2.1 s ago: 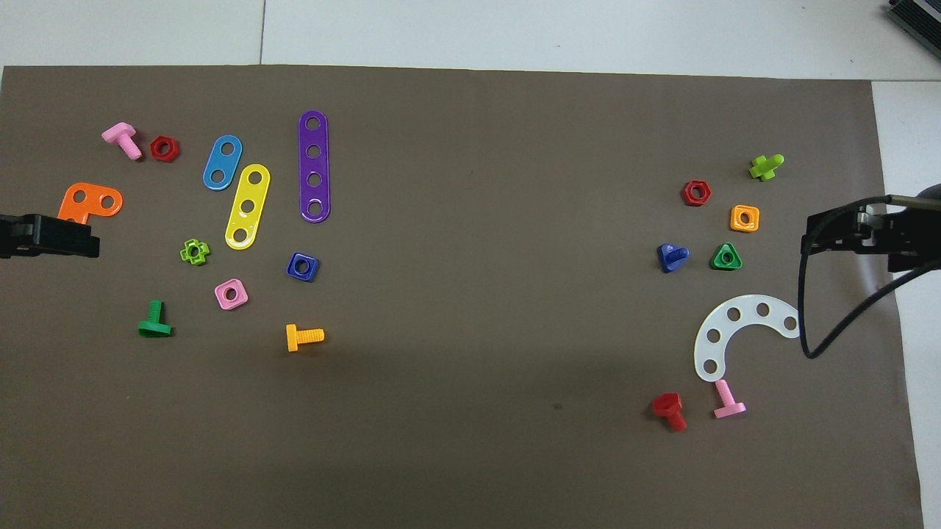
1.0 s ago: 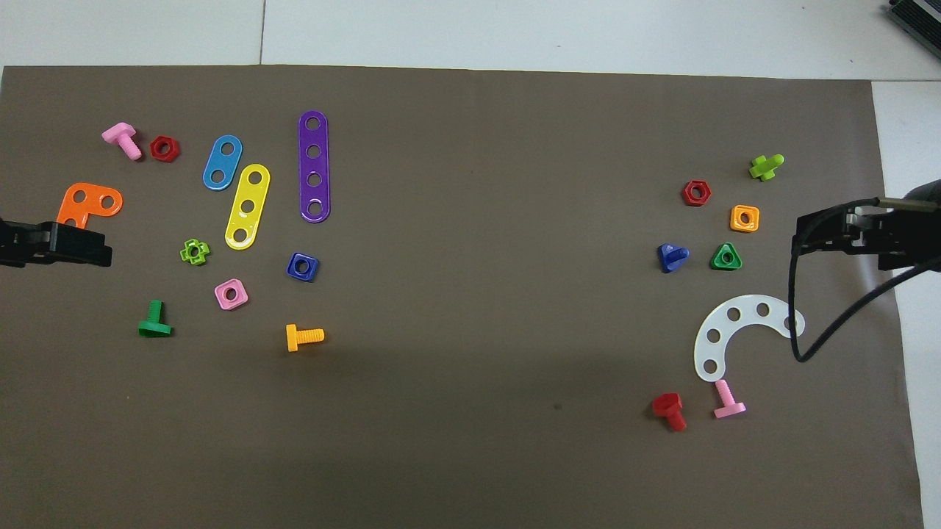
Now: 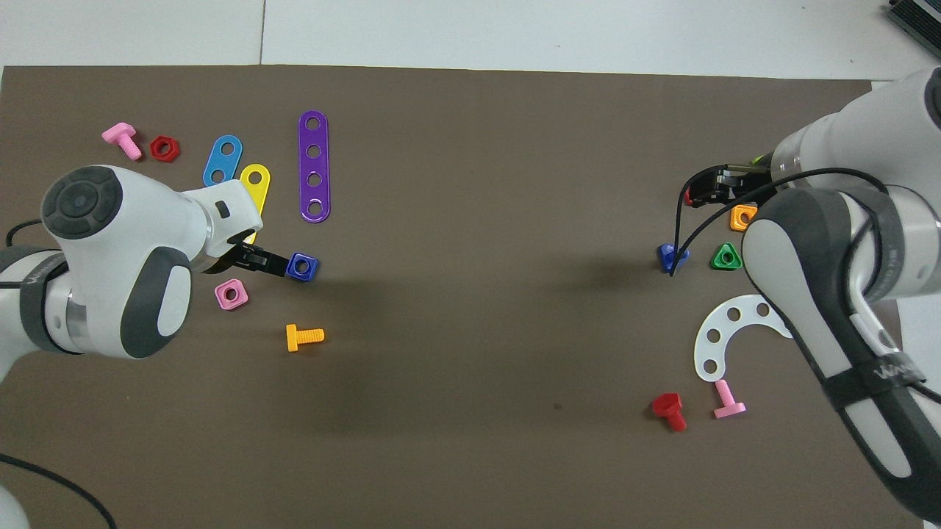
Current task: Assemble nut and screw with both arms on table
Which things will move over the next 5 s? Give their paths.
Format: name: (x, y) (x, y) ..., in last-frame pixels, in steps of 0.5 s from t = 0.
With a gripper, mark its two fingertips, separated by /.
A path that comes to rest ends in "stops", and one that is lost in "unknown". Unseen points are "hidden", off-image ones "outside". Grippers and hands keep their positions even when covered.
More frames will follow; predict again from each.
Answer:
blue square nut: (303, 267) (303, 267) (303, 267) (303, 267) (297, 260) (288, 248) (285, 242) (285, 240) (296, 240) (303, 240) (342, 248)
blue screw: (672, 257) (672, 257) (672, 257) (672, 259) (669, 260) (644, 255) (590, 248) (501, 273) hidden hidden (472, 294)
robot's left gripper: (282, 263)/(233, 246) (319, 271)/(277, 254) (318, 272)/(283, 257) (310, 271)/(288, 261) (303, 255)/(278, 248) (300, 245)/(274, 241) (299, 238)/(272, 237) (298, 235)/(271, 235) (309, 235)/(281, 235) (324, 237)/(296, 238) (398, 255)/(370, 258)
robot's right gripper: (747, 210)/(689, 202) (715, 233)/(664, 227) (698, 247)/(654, 243) (690, 249)/(657, 247) (680, 253)/(666, 253) (673, 245)/(662, 245) (580, 243)/(569, 240) (511, 270)/(500, 266) (482, 294)/(472, 290) (510, 285)/(470, 270) (624, 247)/(570, 225)

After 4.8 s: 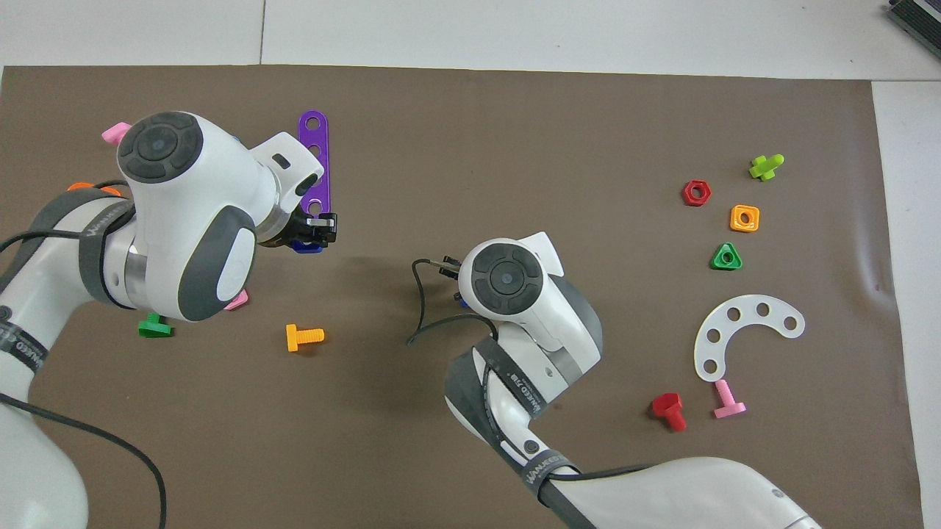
blue square nut: (307, 241) (408, 261) hidden hidden hidden hidden hidden hidden (470, 306) stops
robot's left gripper: (367, 247)/(339, 248) (448, 264)/(421, 269) (472, 270)/(447, 276) (483, 284)/(458, 290) (485, 300)/(460, 305) (484, 301)/(459, 306) (493, 289)/(444, 301) (412, 243)/(353, 259) (258, 249)/(194, 247) (164, 255)/(94, 252) (123, 250)/(42, 245)
robot's right gripper: (580, 257)/(528, 237) (729, 244)/(667, 223) (807, 237)/(738, 219) (866, 228)/(794, 213) (860, 232)/(787, 220) (867, 232)/(789, 221) (882, 237)/(801, 226) (879, 237)/(799, 226) (864, 259)/(784, 250) stops

